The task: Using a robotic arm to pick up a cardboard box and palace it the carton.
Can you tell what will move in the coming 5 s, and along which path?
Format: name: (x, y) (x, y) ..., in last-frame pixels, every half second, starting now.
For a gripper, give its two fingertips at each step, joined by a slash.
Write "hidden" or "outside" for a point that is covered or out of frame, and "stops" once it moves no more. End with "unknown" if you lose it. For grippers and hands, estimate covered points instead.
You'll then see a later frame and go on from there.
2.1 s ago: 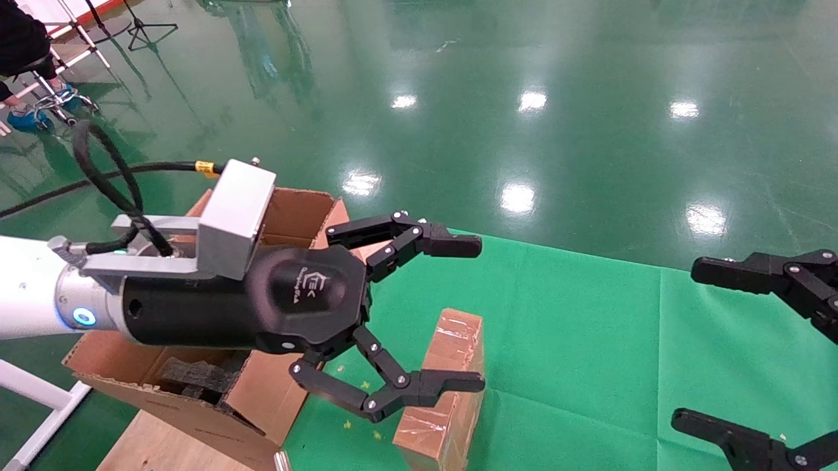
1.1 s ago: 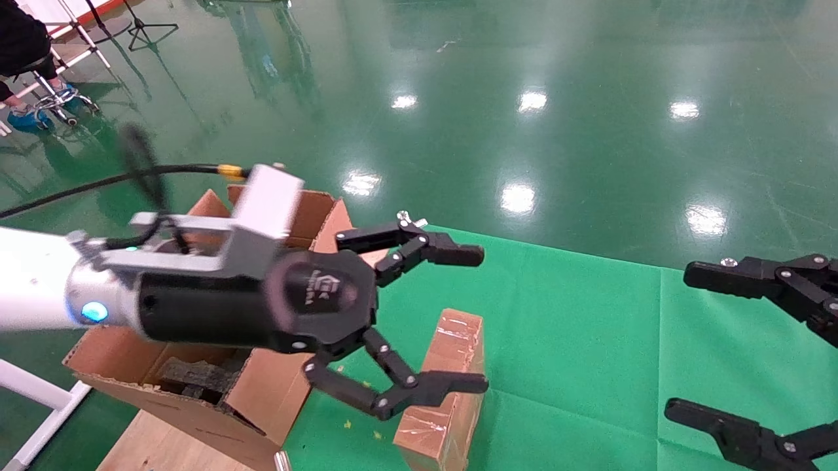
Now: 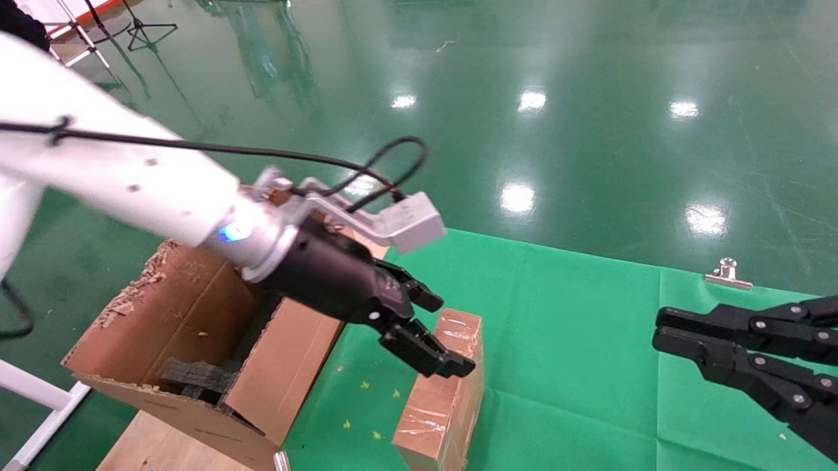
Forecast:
small taped cardboard box: (443, 395) (443, 395) (445, 396) (445, 396) (445, 396) (444, 398) (448, 404) (409, 234) (226, 155) (148, 247) (168, 289)
robot's left gripper: (460, 391)/(444, 331) (457, 400)/(428, 347) (467, 415)/(431, 362) (468, 426)/(432, 371) (466, 423)/(432, 371) (462, 419)/(438, 382) (460, 396)/(449, 380) (416, 207)/(407, 202) (224, 153)/(216, 150) (154, 241)/(146, 239) (156, 276)/(150, 274)
robot's right gripper: (799, 400)/(801, 373) (798, 390)/(799, 382) (798, 390)/(799, 382) (799, 390)/(799, 382) (799, 397)/(801, 376) (807, 429)/(812, 353) (830, 468)/(835, 334) outside stops

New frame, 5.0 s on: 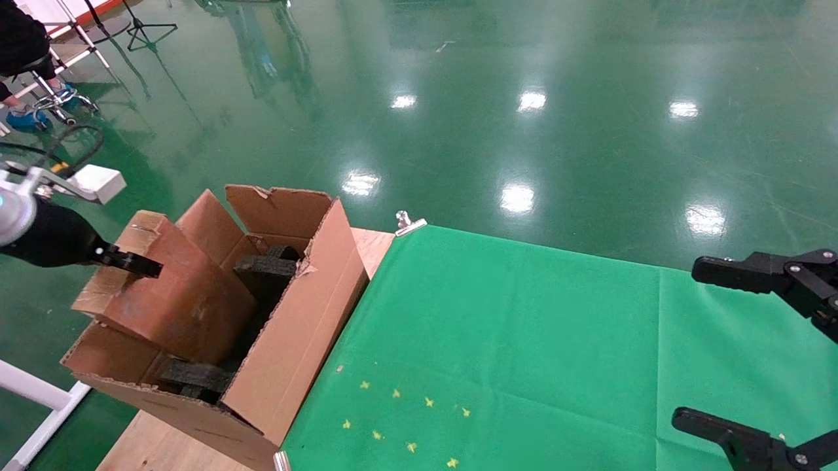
small taped cardboard box: (168, 289) (180, 301) (191, 307) (197, 309) (200, 319) (205, 326) (218, 332) (231, 339) stops
robot's left gripper: (156, 276)/(150, 274) (173, 297)/(167, 295) (186, 301)/(181, 299) (190, 304)/(185, 302) (193, 321)/(188, 319) (194, 327)/(188, 325) (194, 321)/(181, 317) (219, 282)/(189, 276) (313, 194)/(279, 198) (373, 166)/(344, 182) (412, 191)/(385, 194)

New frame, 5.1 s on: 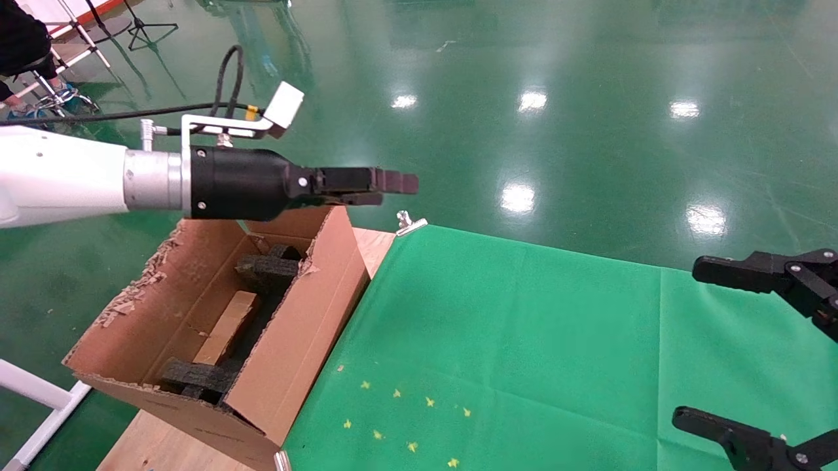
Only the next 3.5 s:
robot's left gripper: (418, 196)/(391, 196) (455, 240)/(434, 213) (476, 301)/(465, 236) (481, 389)/(483, 276) (479, 419)/(486, 292) (480, 410)/(485, 287) stops

